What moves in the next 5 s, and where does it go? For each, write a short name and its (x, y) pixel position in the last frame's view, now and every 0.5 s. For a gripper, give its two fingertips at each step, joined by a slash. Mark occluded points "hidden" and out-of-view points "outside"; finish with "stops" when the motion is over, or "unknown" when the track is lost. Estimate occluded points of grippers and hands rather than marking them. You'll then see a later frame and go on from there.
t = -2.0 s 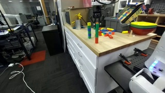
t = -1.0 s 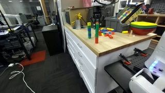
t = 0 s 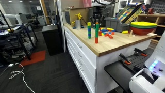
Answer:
gripper: (99, 28)/(96, 28) (99, 28)/(95, 28) (102, 27)/(93, 27) (101, 27)/(93, 28) (101, 27)/(93, 27) (100, 28)/(94, 28) (100, 27)/(94, 28) (101, 26)/(92, 27) stops

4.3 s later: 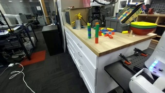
gripper: (101, 27)/(91, 28) (101, 27)/(91, 27) (100, 27)/(91, 27) (100, 27)/(91, 27) (100, 27)/(90, 28) (100, 27)/(90, 28) (99, 27)/(90, 28) (99, 27)/(90, 27) (99, 27)/(90, 27) (101, 25)/(92, 26) (102, 21)/(92, 22)

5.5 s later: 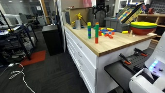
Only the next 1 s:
gripper: (105, 18)/(96, 19) (110, 15)/(103, 16) (114, 14)/(107, 17)

